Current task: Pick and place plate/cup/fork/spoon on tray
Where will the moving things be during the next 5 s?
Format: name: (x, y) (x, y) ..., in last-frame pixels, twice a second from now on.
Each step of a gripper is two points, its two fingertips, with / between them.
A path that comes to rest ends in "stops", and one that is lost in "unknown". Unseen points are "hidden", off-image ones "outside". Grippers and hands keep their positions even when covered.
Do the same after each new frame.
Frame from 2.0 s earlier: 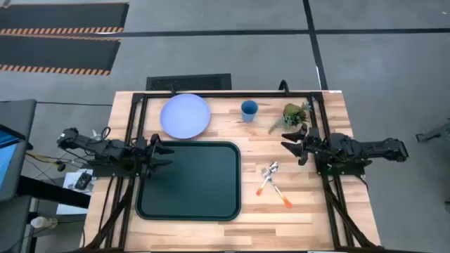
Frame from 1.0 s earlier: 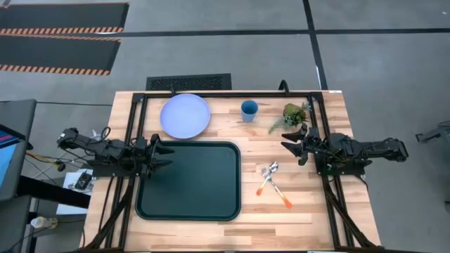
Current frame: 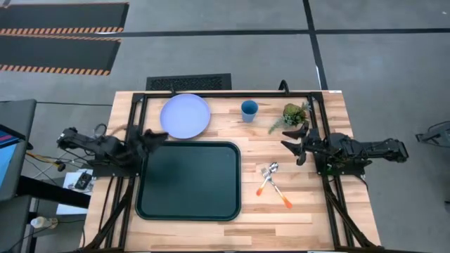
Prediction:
lavender plate: (185, 116) (185, 116) (185, 116) (185, 116) (185, 116) (187, 116) (192, 119) (198, 137) (208, 163) (212, 181) (214, 188)
robot's left gripper: (168, 133)/(166, 136) (162, 109)/(167, 111) (159, 104)/(169, 106) (160, 93)/(169, 94) (164, 102)/(172, 104) (167, 105)/(171, 107) (171, 110)/(171, 110) (173, 119)/(173, 119) (186, 149)/(186, 149) (191, 171)/(191, 171) (194, 174)/(194, 174)

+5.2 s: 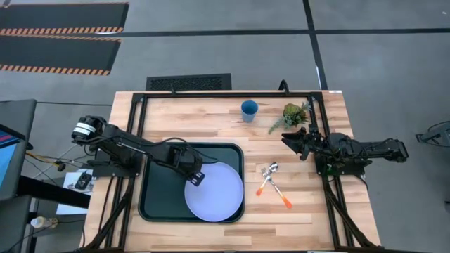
blue cup: (249, 111) (249, 111) (249, 111) (249, 111) (248, 111) (246, 112) (239, 119) (227, 135) (224, 147) stops
robot's left gripper: (193, 173)/(196, 175) (189, 160)/(198, 166) (210, 100)/(219, 104) (233, 92)/(241, 97) (235, 101)/(244, 106) (238, 105)/(242, 107) (237, 111)/(237, 111) (221, 132)/(221, 132) (223, 138)/(223, 138) (222, 141)/(223, 141) (224, 139)/(228, 144)

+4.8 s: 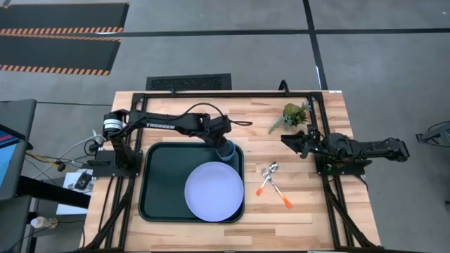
orange-handled spoon: (267, 178) (267, 178) (267, 178) (267, 178) (267, 178) (267, 178) (269, 178) (273, 179) (266, 173) (253, 162) (240, 153)
robot's left gripper: (224, 140)/(225, 142) (223, 135)/(230, 142) (222, 126)/(229, 135) (218, 120)/(225, 130) (201, 108)/(210, 118) (197, 105)/(206, 114) (193, 104)/(202, 114) (194, 103)/(203, 113) (202, 109)/(210, 118) (230, 129)/(234, 136) (233, 127)/(237, 133)
robot's right gripper: (281, 140)/(281, 137) (283, 135)/(284, 130) (280, 163)/(284, 159) (274, 166)/(282, 161) (278, 189)/(284, 183) (275, 176)/(283, 171) (272, 169)/(280, 164) (273, 166)/(274, 166) (270, 155)/(270, 155) (258, 137)/(258, 137) (242, 134)/(242, 134)

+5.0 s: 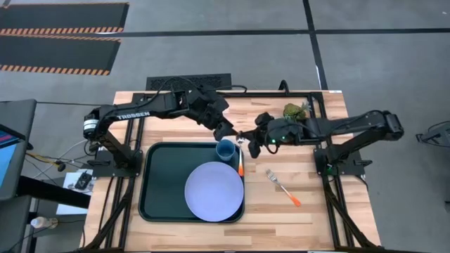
orange-handled spoon: (240, 153) (238, 151) (237, 148) (234, 141) (200, 159) (173, 179) (163, 189) stops
robot's left gripper: (233, 127)/(237, 133) (234, 125)/(237, 131) (236, 126)/(237, 127) (236, 122)/(236, 122) (201, 133)/(201, 133) (170, 162)/(170, 162) (162, 174)/(162, 174) (162, 175)/(162, 175) (160, 175)/(161, 176) (160, 175)/(163, 177) (159, 178)/(164, 180)
robot's right gripper: (242, 134)/(242, 134) (240, 131)/(240, 131) (239, 129)/(239, 128) (241, 126)/(242, 124) (256, 116)/(261, 110) (252, 124)/(256, 117) (252, 123)/(256, 117) (252, 123)/(256, 117) (252, 123)/(256, 117) (253, 125)/(257, 118) (269, 150)/(275, 144)

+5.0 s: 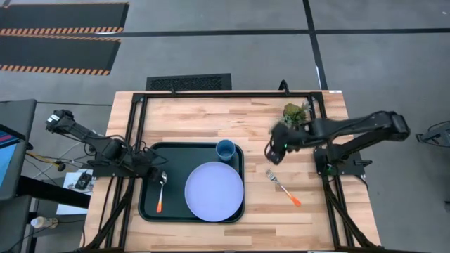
orange-handled fork: (283, 188) (283, 188) (283, 188) (283, 187) (283, 186) (265, 178) (245, 169) (239, 162) (237, 159) (236, 157) (235, 154)
robot's left gripper: (159, 178)/(164, 180) (170, 179)/(173, 179) (176, 173)/(178, 173) (177, 171)/(179, 172) (178, 168)/(180, 168) (186, 145)/(186, 144) (212, 123)/(215, 127) (224, 125)/(226, 130) (224, 122)/(226, 128) (225, 122)/(226, 125) (226, 119)/(227, 122)
robot's right gripper: (269, 150)/(275, 144) (273, 171)/(275, 163) (269, 173)/(270, 165) (268, 176)/(268, 170) (267, 172)/(267, 172) (253, 159)/(253, 159) (233, 143)/(233, 143) (229, 138)/(229, 138) (228, 132)/(228, 132) (228, 132)/(228, 132) (227, 129)/(227, 129)

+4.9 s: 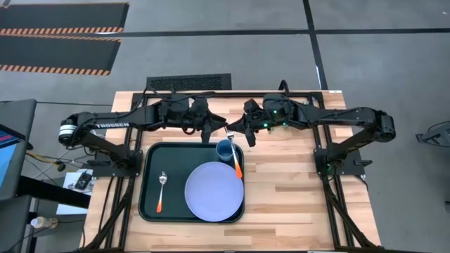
orange-handled fork: (235, 154) (234, 153) (234, 151) (232, 149) (227, 148) (195, 176) (175, 193) (172, 195) (172, 195) (174, 193) (175, 190)
robot's left gripper: (226, 120)/(227, 123) (226, 119)/(227, 122) (226, 119)/(227, 121) (226, 118)/(226, 118) (219, 123)/(219, 123) (182, 154)/(182, 154) (176, 168)/(176, 168) (175, 171)/(175, 171) (175, 170)/(175, 170) (179, 168)/(179, 168) (179, 165)/(179, 165)
robot's right gripper: (227, 129)/(227, 129) (227, 127)/(227, 127) (226, 126)/(226, 126) (226, 126)/(226, 125) (231, 134)/(233, 126) (244, 132)/(246, 124) (240, 137)/(243, 130) stops

